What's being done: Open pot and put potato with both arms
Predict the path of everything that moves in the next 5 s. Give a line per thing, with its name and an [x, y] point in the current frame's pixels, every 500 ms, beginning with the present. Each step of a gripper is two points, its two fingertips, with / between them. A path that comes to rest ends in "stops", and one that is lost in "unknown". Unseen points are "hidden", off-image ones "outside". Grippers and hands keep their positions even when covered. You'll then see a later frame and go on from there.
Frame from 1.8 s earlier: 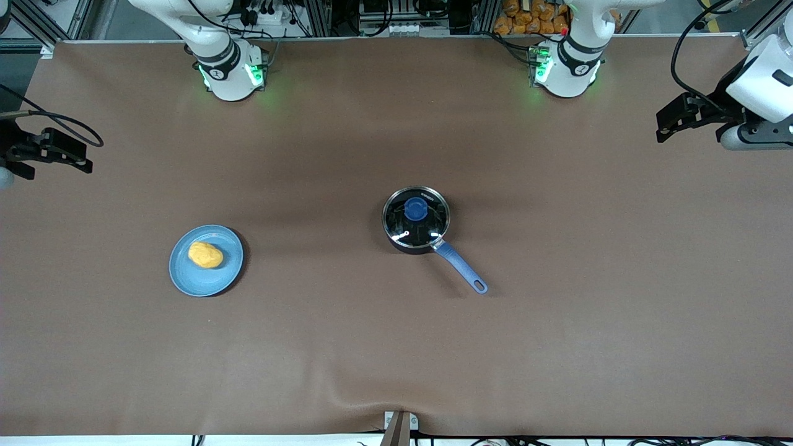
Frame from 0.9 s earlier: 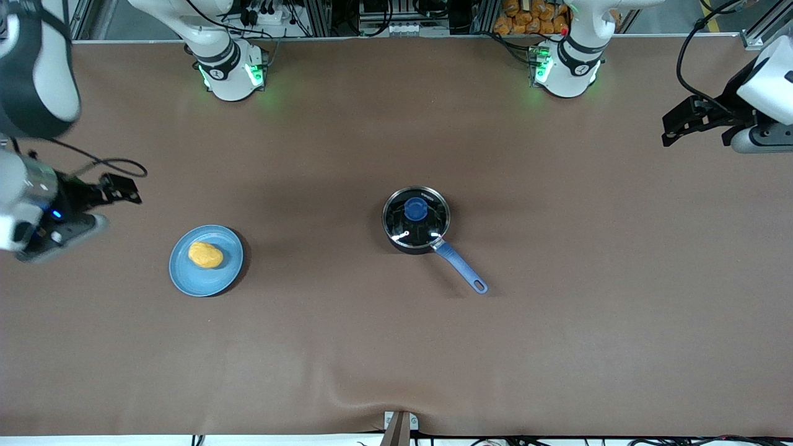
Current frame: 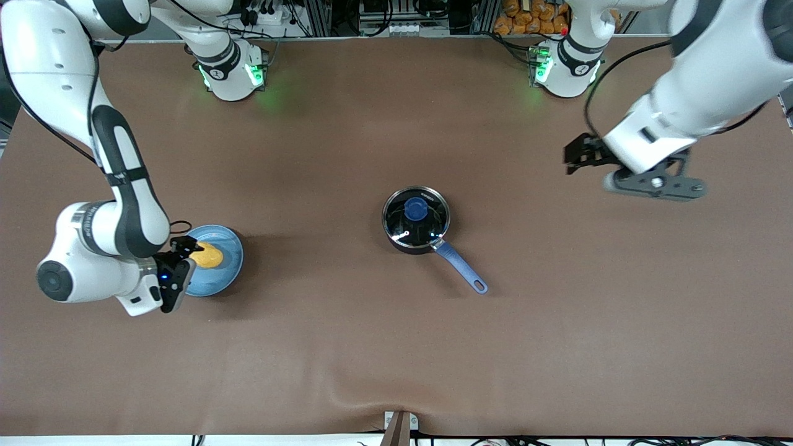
yellow potato: [206, 255] [206, 255] [207, 258] [211, 266] [228, 267] [254, 263] [280, 259] [301, 254] [319, 248] [348, 238] [387, 229]
glass lid with blue knob: [416, 217] [416, 217] [416, 217] [416, 217] [416, 217] [416, 217] [416, 217] [424, 218] [436, 220] [482, 232] [553, 250]
robot's left gripper: [575, 169]/[624, 175] [484, 181]/[529, 185] [428, 194]/[469, 196] [409, 206]/[446, 203] [401, 209]/[436, 206] [401, 208]/[435, 206] [402, 209]/[434, 207] [405, 209]/[430, 208] [406, 212]/[428, 210] [464, 217]/[490, 215] [558, 244]/[583, 243]
robot's right gripper: [184, 280]/[198, 249] [201, 272]/[212, 243] [205, 266]/[214, 242] [208, 272]/[216, 254] [226, 280]/[237, 263] [247, 276]/[262, 260] [272, 266]/[290, 253] [299, 251]/[319, 241] [317, 243]/[337, 235] [338, 239]/[359, 232] [386, 222]/[407, 217]

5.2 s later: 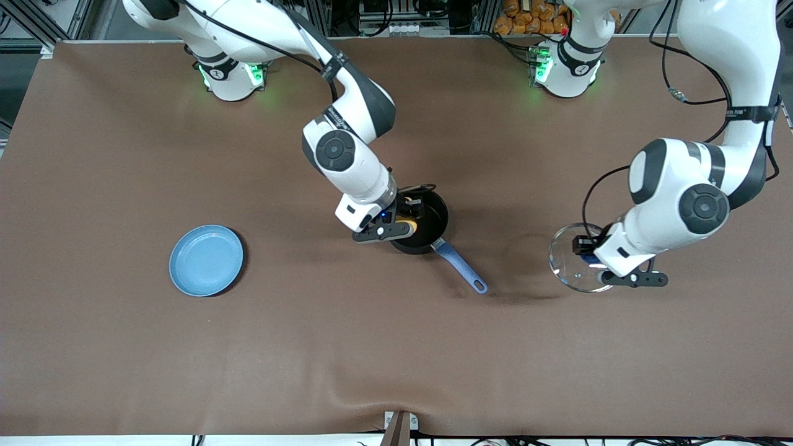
yellow potato: [404, 225] hidden hidden hidden [420, 223] stops
robot's left gripper: [578, 251]/[602, 252] [583, 255]/[604, 256] [580, 255]/[605, 257] [580, 263]/[616, 264] [626, 209]/[673, 209] [665, 173]/[717, 172] [684, 143]/[740, 140] [681, 141]/[737, 138] [678, 141]/[734, 138] [678, 140]/[734, 137] [672, 140]/[727, 138]
robot's right gripper: [395, 224]/[416, 221] [407, 221]/[428, 218] [409, 221]/[429, 218] [409, 223]/[428, 222] [413, 224]/[433, 223] [413, 225]/[432, 225] [404, 230]/[432, 229] [394, 233]/[427, 232] [338, 245]/[376, 244] [227, 254]/[267, 252] [134, 222]/[178, 217]

